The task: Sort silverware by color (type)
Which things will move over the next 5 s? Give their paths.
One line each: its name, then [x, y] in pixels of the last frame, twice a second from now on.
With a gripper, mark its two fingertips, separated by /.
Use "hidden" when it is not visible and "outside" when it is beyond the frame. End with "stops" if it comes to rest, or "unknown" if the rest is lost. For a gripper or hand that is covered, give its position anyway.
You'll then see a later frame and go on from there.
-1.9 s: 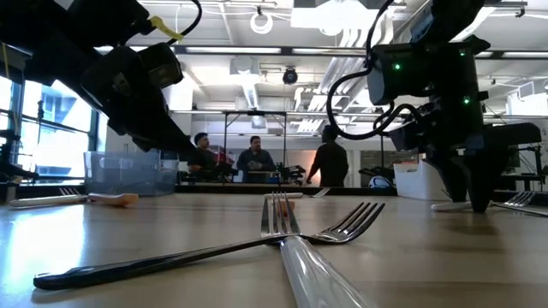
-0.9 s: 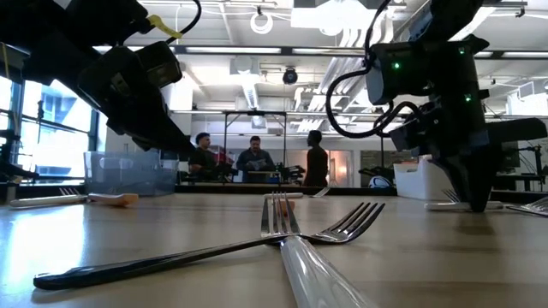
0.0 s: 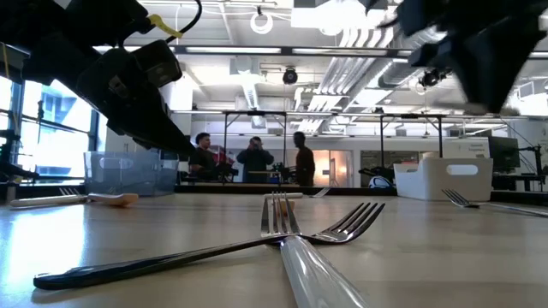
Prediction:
robot's left gripper: [193, 152]/[193, 152] [194, 152]/[194, 152] [193, 153]/[193, 153] [189, 157]/[189, 157] [187, 156]/[187, 156] [187, 156]/[187, 156] [188, 156]/[187, 156] [188, 155]/[188, 155] [183, 169]/[183, 169] [133, 177]/[133, 177] [119, 176]/[119, 177]
robot's right gripper: [495, 110]/[486, 112] outside outside outside outside outside outside [458, 50]/[458, 50] [350, 66]/[350, 66] [335, 71]/[335, 71] [338, 77]/[338, 77]

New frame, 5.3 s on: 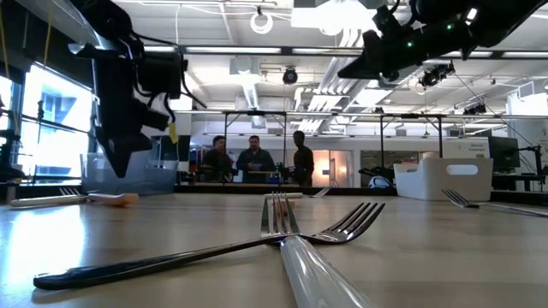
all-metal silver fork: [498, 205] [498, 205] [498, 205] [498, 205] [498, 205] [418, 182] [332, 151] [264, 155] [211, 173] [221, 196] [219, 198]
robot's left gripper: [121, 175]/[121, 175] [209, 156]/[209, 156] [206, 165]/[206, 165] [206, 163]/[206, 163] [205, 163]/[205, 163] [205, 164]/[205, 164] [197, 170]/[198, 170] [178, 165]/[178, 165] [163, 147]/[163, 147] stops
robot's right gripper: [339, 75]/[339, 75] [368, 115]/[368, 115] [452, 157]/[452, 157] [476, 191]/[488, 191] [483, 213]/[488, 213] [402, 183]/[403, 183] [317, 138]/[317, 139] [249, 140]/[249, 140] [207, 172]/[208, 172] [207, 184]/[213, 187] [231, 159]/[236, 160]

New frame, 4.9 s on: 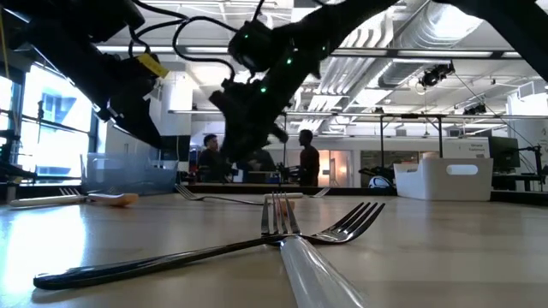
all-metal silver fork: [219, 198] [219, 198] [219, 198] [217, 198] [217, 198] [217, 198] [212, 194] [202, 181] [186, 147] [178, 113] [174, 128]
robot's left gripper: [163, 146]/[163, 146] [174, 144]/[174, 144] [178, 155]/[178, 155] [189, 153]/[191, 152] [213, 144]/[210, 143] [222, 168]/[208, 170] [210, 198]/[198, 201] [197, 192]/[196, 192] [197, 141]/[196, 141] [171, 106]/[170, 106] [179, 118]/[179, 118]
robot's right gripper: [222, 158]/[230, 160] [253, 194]/[253, 194] [232, 193]/[232, 193] [271, 109]/[271, 109] [322, 71]/[322, 71] [323, 65]/[323, 65] stops

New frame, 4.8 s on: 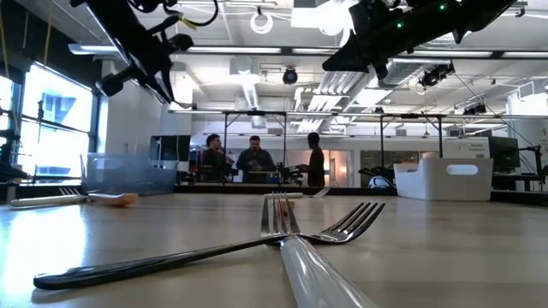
all-metal silver fork: [177, 103] [169, 167] [178, 190] [180, 195] [182, 198] [182, 198] [182, 198] [182, 198] [197, 189] [186, 134] [161, 133]
robot's left gripper: [173, 101]/[172, 101] [178, 161]/[177, 161] [195, 181]/[194, 182] [200, 188]/[189, 191] [196, 151]/[187, 160] [180, 158]/[188, 156] [180, 188]/[191, 187] [186, 200]/[195, 200] [194, 196]/[194, 196] [211, 133]/[211, 133] [166, 122]/[166, 122]

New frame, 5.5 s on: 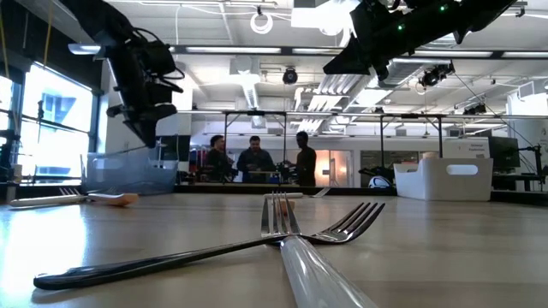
all-metal silver fork: [134, 149] [129, 166] [126, 180] [125, 185] stops
pink-handled fork: [283, 204] [283, 204] [283, 204] [283, 204] [283, 204] [283, 204] [283, 204] [291, 204] [299, 203] [307, 203] [310, 203]
robot's left gripper: [150, 147]/[150, 147] [145, 158]/[146, 158] [143, 169]/[144, 170] [141, 152]/[148, 154] [180, 111]/[181, 111] [190, 93]/[191, 93] [186, 104]/[186, 104] stops
robot's right gripper: [324, 70]/[324, 70] [324, 70]/[324, 70] [324, 70]/[324, 70] [324, 70]/[324, 70] [326, 74]/[326, 74] [327, 91]/[327, 91] [294, 120]/[294, 120] [271, 172]/[289, 177] [275, 201]/[292, 203] [287, 207]/[295, 208] [282, 187]/[283, 187]

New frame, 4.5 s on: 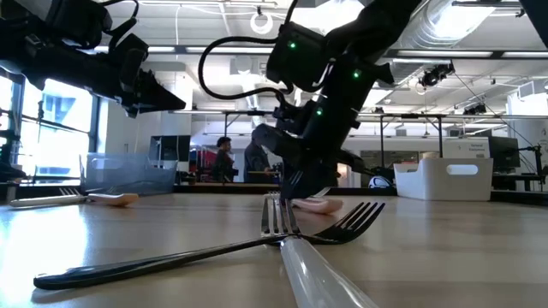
pink-handled fork: [307, 203] [310, 203] [314, 203] [318, 203] [325, 201] [335, 197] [341, 198] [341, 190] [338, 181] [360, 145] [407, 134]
robot's right gripper: [287, 207]/[295, 208] [282, 187]/[283, 187] [287, 184]/[292, 185] [290, 202]/[297, 202] [297, 208]/[301, 208] [303, 176]/[304, 176] [340, 122]/[340, 123] [329, 202]/[337, 201] [328, 205]/[329, 205] [342, 142]/[343, 143] [411, 135]/[413, 135]

